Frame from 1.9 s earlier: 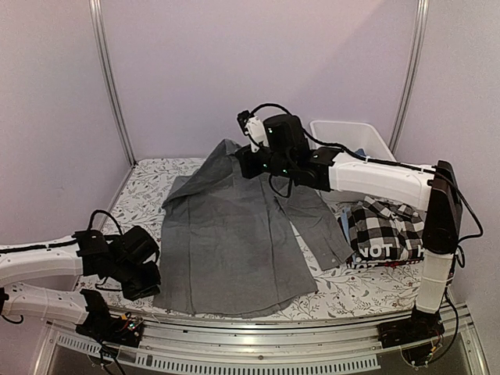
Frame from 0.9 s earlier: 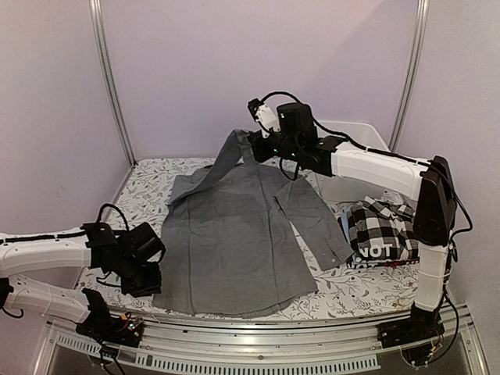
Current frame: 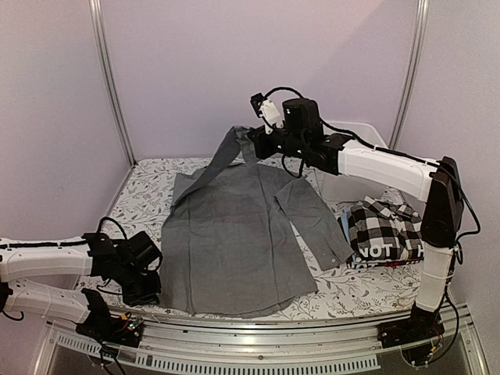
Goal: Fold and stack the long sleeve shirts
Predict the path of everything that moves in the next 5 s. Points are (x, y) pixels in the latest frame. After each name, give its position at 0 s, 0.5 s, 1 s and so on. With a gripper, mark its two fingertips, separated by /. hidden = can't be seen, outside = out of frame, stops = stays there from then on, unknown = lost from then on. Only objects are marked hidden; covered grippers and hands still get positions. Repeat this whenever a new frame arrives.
grey long sleeve shirt: (241, 233) (241, 230) (247, 224) (255, 226) (259, 230) (259, 234) (259, 236) (259, 236) (254, 234) (252, 232) (253, 230)
robot's left gripper: (158, 302)/(158, 302) (153, 287)/(153, 287) (185, 257)/(185, 257) (228, 269)/(228, 269) (236, 282)/(236, 282) (237, 281)/(246, 282) (207, 210)/(213, 208) (207, 208)/(210, 207) (203, 203)/(205, 203) (207, 199)/(209, 198) (209, 199)/(211, 198)
robot's right gripper: (249, 135)/(250, 135) (251, 118)/(251, 118) (259, 98)/(260, 98) (275, 105)/(276, 105) (285, 118)/(285, 118) (276, 146)/(276, 145) (263, 185)/(263, 185) (262, 228)/(263, 228) (255, 241)/(255, 241) (275, 200)/(276, 200) (301, 157)/(301, 157)

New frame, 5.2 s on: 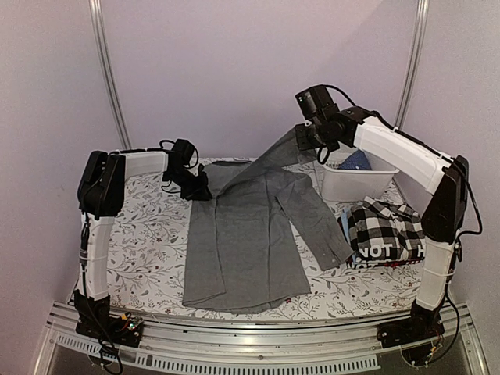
robot's left gripper: (210, 199)/(211, 198) (210, 199)/(212, 198) (210, 199)/(212, 198) (215, 197)/(217, 196) (221, 193)/(223, 192) (216, 190)/(219, 189) (213, 193)/(215, 191) (211, 207)/(214, 206) (206, 216)/(212, 214) (216, 222)/(224, 220) (220, 222)/(228, 221)
robot's right gripper: (310, 137)/(311, 137) (310, 136)/(312, 136) (253, 209)/(260, 203) (274, 226)/(289, 223) (280, 221)/(291, 224) (283, 219)/(294, 224) (281, 207)/(283, 208) (250, 189)/(250, 189) (220, 210)/(221, 210) (220, 207)/(221, 207) (225, 209)/(226, 210)

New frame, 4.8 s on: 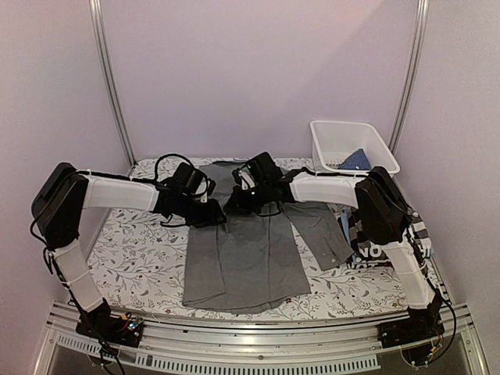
robot's left gripper: (217, 222)/(226, 221) (222, 221)/(230, 220) (229, 218)/(229, 218) (242, 192)/(242, 192) (206, 204)/(206, 204) (203, 209)/(203, 209) (203, 205)/(203, 205) (203, 205)/(203, 205) (200, 218)/(202, 213) (192, 228)/(196, 221) (189, 237)/(194, 231)
robot's right gripper: (225, 209)/(226, 210) (223, 210)/(225, 210) (226, 206)/(234, 208) (245, 174)/(260, 176) (251, 198)/(266, 198) (226, 236)/(239, 231) (214, 232)/(228, 227) (214, 219)/(219, 217) (225, 210)/(225, 210) (218, 244)/(218, 244) (222, 272)/(223, 272)

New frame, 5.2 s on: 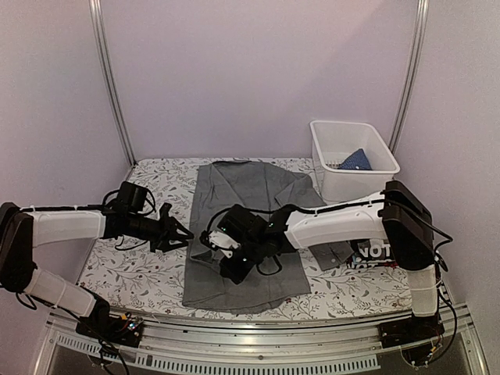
grey long sleeve shirt: (252, 234) (252, 234) (252, 234) (252, 234) (248, 234) (241, 236) (233, 238) (233, 238) (233, 238) (233, 238) (227, 238)
robot's left gripper: (188, 242)/(193, 236) (189, 248)/(193, 242) (186, 254)/(191, 249) (183, 279)/(190, 276) (189, 284)/(189, 284) (167, 278)/(167, 278) (153, 278)/(156, 276) (148, 256)/(165, 244) (160, 230)/(177, 218) (174, 224)/(191, 214) (197, 218)/(213, 211)
robot's right gripper: (222, 276)/(222, 275) (220, 285)/(224, 281) (225, 285)/(236, 274) (256, 268)/(270, 262) (269, 251)/(284, 248) (278, 232)/(294, 231) (300, 239)/(316, 239) (326, 239)/(343, 241) (341, 245)/(357, 248) (344, 251)/(344, 251) (301, 215)/(301, 215)

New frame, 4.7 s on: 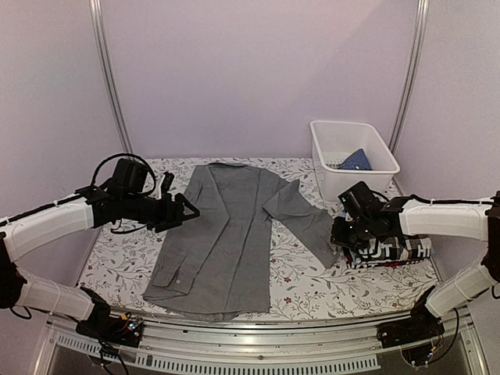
grey long sleeve shirt: (232, 238) (224, 238) (223, 239) (223, 239) (221, 240) (220, 239) (217, 237) (217, 237) (222, 238) (237, 241) (241, 241)
robot's left gripper: (183, 222)/(199, 214) (210, 220)/(226, 215) (232, 218)/(251, 219) (239, 214)/(248, 216) (232, 209)/(232, 209) (206, 188)/(206, 188) (174, 174)/(175, 174) (170, 182)/(170, 182) (176, 183)/(176, 183) (191, 182)/(191, 182) (198, 171)/(198, 171)
robot's right gripper: (334, 239)/(334, 239) (276, 210)/(276, 210) (244, 204)/(244, 204) (239, 204)/(240, 205) (240, 197)/(254, 200) (267, 201)/(286, 204) (266, 228)/(281, 229) (248, 248)/(253, 249) (262, 249)/(266, 250) (290, 250)/(299, 251) (312, 288)/(321, 288)

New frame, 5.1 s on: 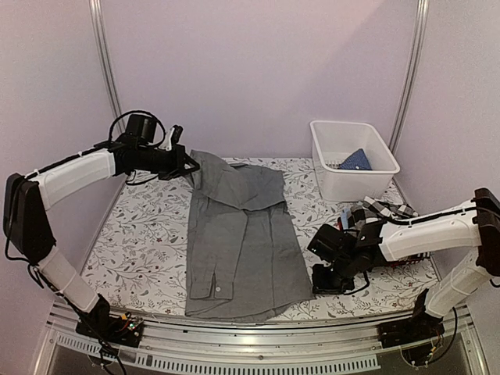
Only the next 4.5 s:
grey long sleeve shirt: (241, 241) (241, 240) (240, 231) (235, 230) (226, 232) stops
robot's left gripper: (199, 168)/(199, 168) (203, 158)/(203, 158) (203, 119)/(203, 118) (192, 115)/(192, 115) (166, 120)/(166, 120) (161, 122)/(161, 122) (155, 121)/(155, 121) (152, 105)/(152, 105) (166, 110)/(166, 110) (165, 92)/(165, 92)
robot's right gripper: (313, 291)/(322, 291) (309, 295)/(315, 296) (310, 292)/(310, 292) (283, 281)/(283, 281) (253, 287)/(253, 287) (242, 295)/(242, 295) (249, 303)/(249, 303) (247, 300)/(247, 300) (261, 292)/(261, 292) (256, 291)/(256, 291)

